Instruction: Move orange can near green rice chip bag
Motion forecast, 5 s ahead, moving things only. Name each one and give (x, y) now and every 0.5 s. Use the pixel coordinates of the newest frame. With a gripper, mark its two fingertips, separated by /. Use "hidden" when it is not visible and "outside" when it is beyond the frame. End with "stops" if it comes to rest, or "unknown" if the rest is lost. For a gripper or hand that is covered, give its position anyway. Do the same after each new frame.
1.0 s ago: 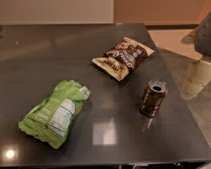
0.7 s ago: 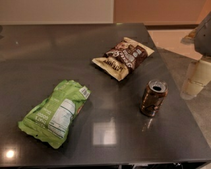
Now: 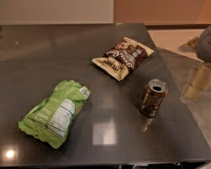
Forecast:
orange soda can: (154, 98) (154, 98) (154, 98) (154, 98) (152, 97) (145, 93) (130, 89) (115, 93) (100, 97) (96, 101) (94, 103)
robot gripper: (184, 101)/(180, 49) (177, 106)/(171, 55) (169, 111)/(161, 62) (161, 114)/(153, 69) (153, 107)/(149, 77) (143, 98)/(140, 80) (127, 92)/(125, 75) (111, 97)/(110, 79) (95, 101)/(95, 83) (91, 106)/(89, 87) (88, 109)/(82, 90)

